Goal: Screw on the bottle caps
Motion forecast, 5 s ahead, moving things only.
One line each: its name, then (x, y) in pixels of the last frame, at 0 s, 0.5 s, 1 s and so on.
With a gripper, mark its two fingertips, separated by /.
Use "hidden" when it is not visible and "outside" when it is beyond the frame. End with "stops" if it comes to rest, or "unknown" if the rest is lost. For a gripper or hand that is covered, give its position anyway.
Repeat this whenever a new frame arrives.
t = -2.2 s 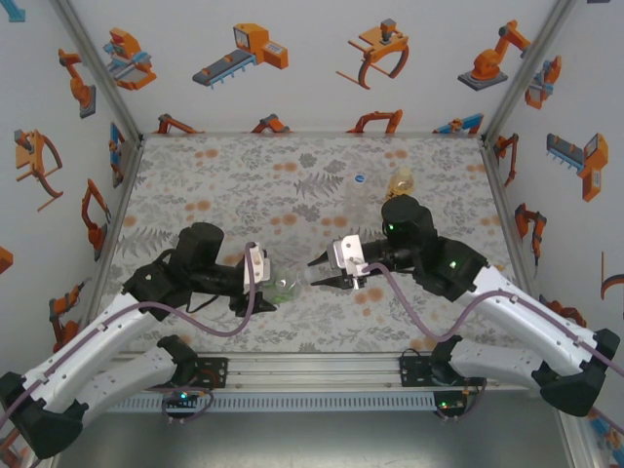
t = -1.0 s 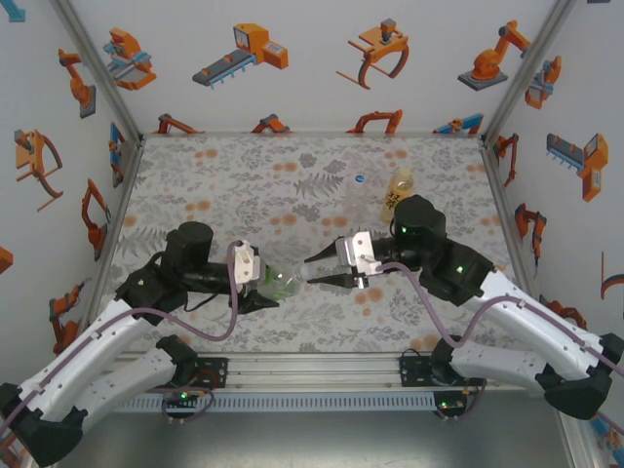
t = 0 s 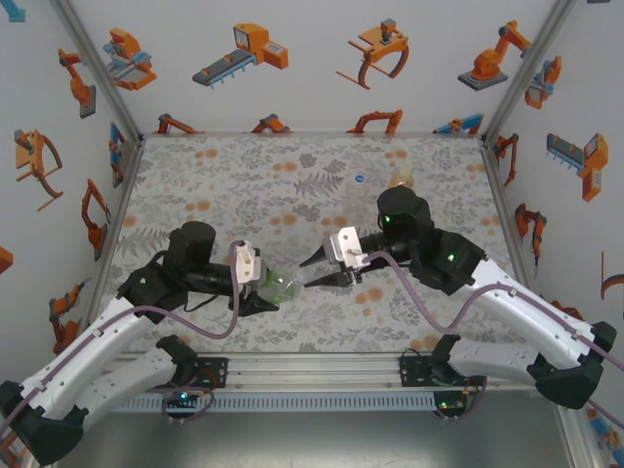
clear bottle with green label: (277, 284) (267, 272) (263, 267) (272, 274) (277, 279) (274, 279) (262, 267) (266, 268) (274, 276) (274, 281) (269, 279)
white bottle cap: (304, 275) (290, 258) (287, 252) (300, 261) (307, 267) (299, 268) (282, 253) (291, 254) (302, 265) (300, 270) (289, 266)
robot's left gripper: (284, 279)/(283, 302) (269, 255)/(274, 277) (271, 255)/(277, 277) (283, 270)/(283, 293) (285, 276)/(284, 299) (284, 274)/(283, 297) (267, 256)/(273, 278) (272, 255)/(278, 278) (284, 272)/(284, 295) (285, 275)/(284, 298) (281, 271)/(282, 294)
robot's right gripper: (302, 284)/(297, 266) (283, 227)/(290, 222) (285, 222)/(301, 223) (296, 267)/(298, 237) (297, 282)/(290, 258) (292, 274)/(290, 257) (277, 227)/(286, 224) (278, 227)/(291, 216) (294, 280)/(290, 253) (287, 281)/(282, 263) (276, 263)/(278, 247)

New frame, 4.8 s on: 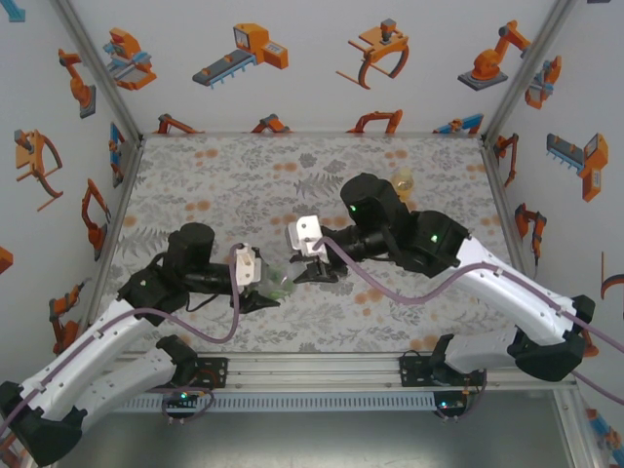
clear bottle with green label: (273, 282) (263, 275) (264, 271) (267, 275) (269, 279) (272, 280) (277, 271) (300, 251) (341, 227) (350, 233) (363, 253)
white bottle cap: (296, 270) (278, 259) (276, 253) (283, 259) (289, 265) (295, 269) (300, 263) (329, 245) (361, 217) (366, 222) (378, 240)
robot's left gripper: (285, 276)/(284, 299) (272, 265)/(276, 288) (275, 262)/(278, 285) (284, 274)/(283, 297) (283, 276)/(283, 299) (283, 274)/(283, 297) (280, 258)/(283, 301) (276, 248)/(283, 292) stops
robot's right gripper: (284, 277)/(281, 260) (271, 236)/(279, 230) (270, 229)/(280, 221) (281, 275)/(279, 251) (282, 281)/(278, 262) (282, 277)/(280, 259) (285, 269)/(284, 252) (319, 232)/(325, 222) (344, 211)/(354, 204) (350, 215)/(360, 208) (365, 235)/(376, 229)

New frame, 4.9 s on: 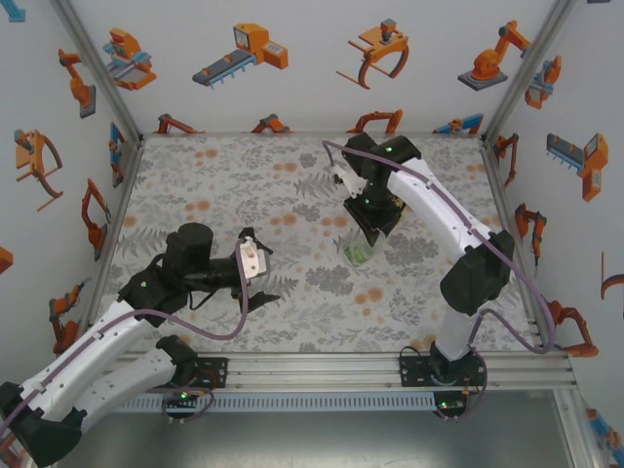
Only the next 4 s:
clear bottle with green label: (360, 249) (375, 268) stops
white bottle cap: (376, 237) (386, 255) (382, 259) stops
robot's left gripper: (279, 251)/(285, 293) (279, 251)/(285, 294) (279, 251)/(285, 294) (280, 251)/(286, 293) (255, 220)/(278, 251) (201, 219)/(236, 229) (183, 213)/(218, 216) (183, 211)/(216, 212) (183, 217)/(215, 216)
robot's right gripper: (361, 230)/(372, 223) (373, 253)/(384, 246) (365, 252)/(381, 242) (367, 227)/(391, 214) (422, 229)/(462, 223) (434, 240)/(469, 245) (429, 217)/(463, 223) stops

